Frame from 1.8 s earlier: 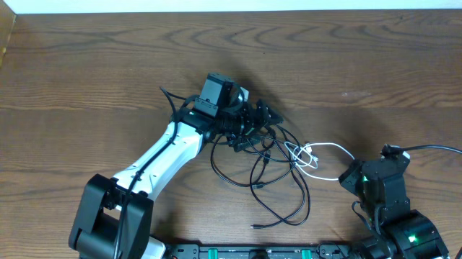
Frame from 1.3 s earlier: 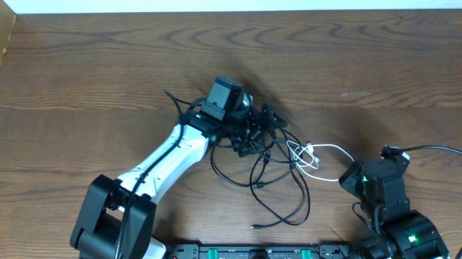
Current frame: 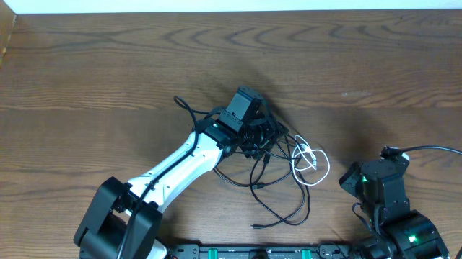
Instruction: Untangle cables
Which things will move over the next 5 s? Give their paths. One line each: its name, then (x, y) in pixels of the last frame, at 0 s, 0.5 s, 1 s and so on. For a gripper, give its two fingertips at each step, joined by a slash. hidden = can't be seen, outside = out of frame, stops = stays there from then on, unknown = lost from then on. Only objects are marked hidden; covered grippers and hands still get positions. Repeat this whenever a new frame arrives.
white cable: (307, 160) (307, 160) (307, 160) (307, 160) (297, 146) stops
robot's left gripper: (276, 145)/(290, 132) (277, 155)/(303, 135) (280, 159)/(304, 136) (292, 166)/(308, 135) (257, 120)/(275, 95) (241, 156)/(268, 139) (245, 147)/(272, 140) (225, 124)/(254, 117) (244, 139)/(275, 128) (262, 162)/(285, 138) (274, 155)/(288, 137)
robot's right gripper: (355, 165)/(355, 165) (355, 165)/(355, 165) (356, 169)/(356, 169) (356, 171)/(356, 171) (356, 178)/(357, 179) (354, 177)/(359, 180) (350, 175)/(362, 182) (346, 172)/(365, 185) (342, 170)/(368, 187) stops

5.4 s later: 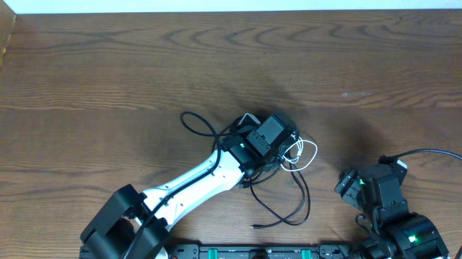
white cable: (294, 148) (294, 148) (293, 148) (293, 148) (290, 150) (286, 153) (284, 153) (278, 150) (250, 169) (253, 164) (265, 149)
robot's left gripper: (280, 150)/(290, 137) (281, 148)/(288, 139) (282, 147)/(286, 142) (283, 144)/(284, 143) (277, 140)/(277, 139) (276, 144)/(277, 143) (275, 144)/(277, 143) (265, 150)/(267, 149) (245, 150)/(246, 149) (282, 133)/(283, 132) (296, 97)/(297, 97)
robot's right gripper: (344, 173)/(370, 188) (344, 173)/(370, 188) (344, 173)/(370, 188) (341, 173)/(367, 189) (313, 165)/(325, 177) (299, 146)/(306, 158) (287, 149)/(287, 149) (306, 131)/(306, 131) (390, 128)/(390, 128) (379, 152)/(382, 154) (350, 165)/(359, 170)

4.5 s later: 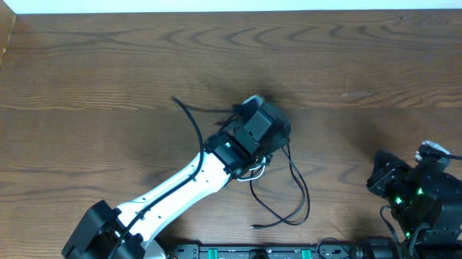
white cable: (253, 164) (265, 149) (277, 134) (280, 129) (279, 133) (279, 133) (280, 134) (302, 135) (339, 123) (343, 104) (323, 93)
black cable: (260, 158) (262, 155) (265, 152) (266, 151) (266, 152) (266, 152) (267, 152) (267, 156) stops
robot's left gripper: (282, 133)/(283, 132) (296, 97)/(297, 97) (286, 81)/(287, 81) (289, 84)/(290, 84) (291, 87)/(292, 87) (291, 88)/(292, 87) (291, 88)/(292, 87) (292, 98)/(293, 98) (268, 128)/(269, 127) (215, 147)/(246, 134) (245, 135)/(278, 139)
robot's right gripper: (379, 152)/(382, 154) (350, 165)/(359, 170) (313, 167)/(326, 172) (307, 157)/(317, 166) (319, 146)/(322, 154) (303, 133)/(311, 145) (283, 135)/(287, 140) (313, 135)/(313, 135) (381, 108)/(381, 108) (358, 49)/(358, 49) (345, 51)/(345, 51)

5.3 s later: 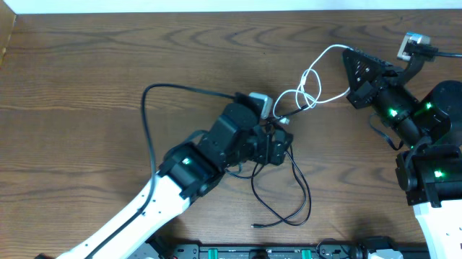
white cable: (311, 86) (307, 83) (315, 73) (342, 71) (368, 68) (376, 98) (384, 100) (372, 114) (374, 128) (378, 120) (368, 110)
robot's left gripper: (262, 128)/(295, 139) (284, 132)/(285, 133) (280, 136)/(281, 136) (270, 145)/(272, 146) (265, 142)/(266, 143) (238, 138)/(239, 139) (236, 138)/(237, 139) (194, 150)/(195, 150) (271, 175)/(272, 176) (264, 163)/(265, 163) (266, 159)/(268, 160)
robot's right gripper: (345, 53)/(345, 53) (339, 55)/(339, 55) (363, 21)/(363, 21) outside outside outside outside outside outside outside outside

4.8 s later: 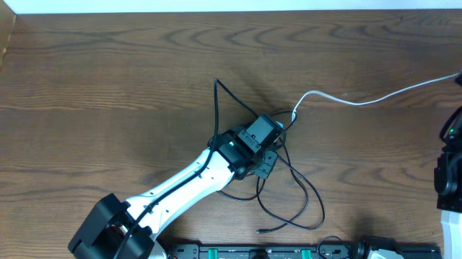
white cable: (375, 97) (357, 129) (345, 135) (332, 141) (330, 141) (333, 139) (334, 137) (332, 137) (332, 134) (336, 123) (340, 112)
robot's right gripper: outside (412, 85)/(412, 85) (351, 110)/(351, 110) (316, 109)/(320, 112) (302, 100)/(313, 110) (310, 102)/(310, 102) (310, 96)/(323, 107) (296, 99)/(308, 112) (298, 99)/(306, 112) (297, 100)/(297, 100) (334, 68)/(334, 68)

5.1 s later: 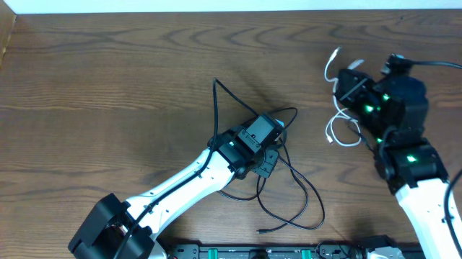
white cable: (341, 109) (341, 119) (341, 129) (340, 131) (338, 127) hidden hidden hidden hidden hidden hidden
robot's left gripper: (268, 158)/(269, 158) (267, 157)/(271, 159) (265, 156)/(272, 160) (265, 156)/(272, 160) (265, 156)/(272, 160) (265, 156)/(273, 160) (264, 156)/(272, 161) (264, 157)/(272, 161) (283, 138)/(284, 138) (247, 99)/(274, 111) (214, 106)/(242, 114)
robot's right gripper: (343, 72)/(343, 72) (362, 126)/(364, 127) (350, 133)/(377, 151) (340, 138)/(366, 162) (349, 139)/(350, 141) (406, 137)/(406, 137) outside outside outside outside (340, 113)/(362, 134)

